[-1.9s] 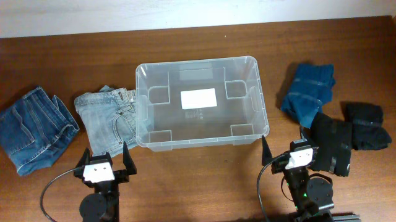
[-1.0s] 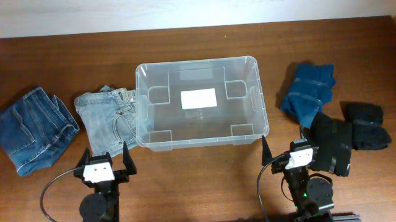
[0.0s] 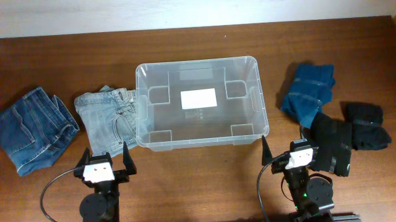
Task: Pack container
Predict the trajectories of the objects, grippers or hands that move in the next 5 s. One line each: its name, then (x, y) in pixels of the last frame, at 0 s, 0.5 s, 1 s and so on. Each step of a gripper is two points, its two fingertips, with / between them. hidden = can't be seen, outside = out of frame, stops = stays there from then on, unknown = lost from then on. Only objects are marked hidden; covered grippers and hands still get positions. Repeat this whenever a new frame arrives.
robot's right gripper: (265, 138)/(297, 132) (265, 138)/(297, 132) (265, 138)/(297, 132) (264, 138)/(296, 132) (300, 124)/(339, 129) (323, 124)/(367, 131) (310, 96)/(355, 105) (333, 68)/(373, 84) (358, 76)/(387, 98) (341, 79)/(366, 97) (326, 90)/(348, 106)

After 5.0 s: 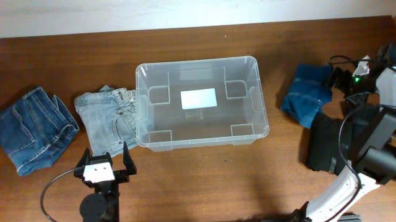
taped blue garment bundle: (308, 94) (308, 94) (307, 93) (306, 93) (305, 92) (302, 90) (293, 69) (258, 63) (199, 79) (175, 94) (167, 105)
robot's right gripper: (326, 90)/(348, 106) (319, 93)/(340, 109) (317, 95)/(330, 104) (317, 95)/(329, 104) (320, 98)/(320, 98) (318, 91)/(318, 91) (332, 65)/(332, 65) (255, 59)/(256, 59) (199, 75)/(200, 75) (182, 91)/(183, 91) (176, 102)/(176, 102)

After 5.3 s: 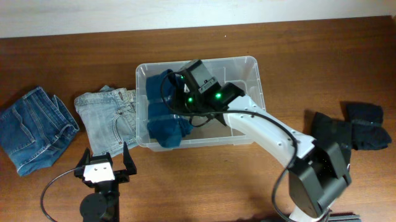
robot's right gripper: (175, 103)/(175, 103) (176, 109)/(177, 109) (164, 108)/(188, 111) (173, 104)/(199, 101) (201, 99)/(201, 99) (200, 106)/(200, 106) (188, 109)/(188, 109) (208, 100)/(209, 100) (280, 84)/(281, 84) (361, 125)/(361, 126) (366, 176)/(366, 177)

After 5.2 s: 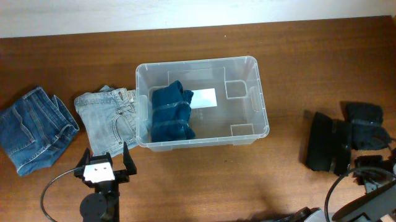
large taped black garment bundle: (329, 144) (325, 136) (320, 128) (317, 126) (316, 126) (316, 126) (315, 125) (314, 125) (283, 113) (244, 99) (207, 93)
robot's right gripper: (359, 183)/(359, 184) (345, 178)/(345, 178) (317, 153)/(318, 155) (318, 141)/(321, 147) (326, 127)/(343, 152) (329, 129)/(344, 154) (323, 133)/(329, 145) (325, 136)/(326, 138) (339, 107)/(340, 108) (267, 85)/(268, 85) (209, 97)/(210, 97)

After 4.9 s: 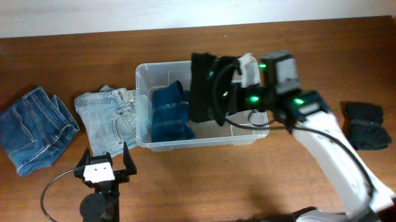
large taped black garment bundle: (212, 88) (203, 105) (205, 109) (206, 110) (207, 111) stops
robot's right gripper: (216, 94)/(217, 93) (207, 108)/(208, 108) (214, 111)/(215, 111) (215, 111)/(216, 111) (206, 113)/(227, 111) (208, 113)/(233, 109) (220, 98)/(240, 94) (237, 102)/(237, 102) (229, 102)/(229, 102) (231, 103)/(231, 103) (237, 106)/(237, 106)

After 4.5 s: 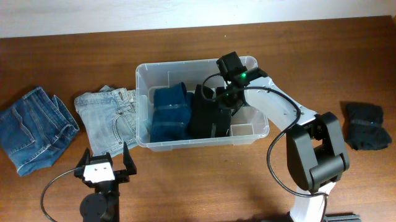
robot's right gripper: (231, 103)/(231, 103) (237, 106)/(237, 106) (234, 109)/(234, 109) (225, 107)/(225, 107) (221, 108)/(227, 106) (221, 91)/(225, 90) (200, 114)/(201, 114) (202, 105)/(207, 104) (295, 65)/(303, 67) outside (395, 134)/outside

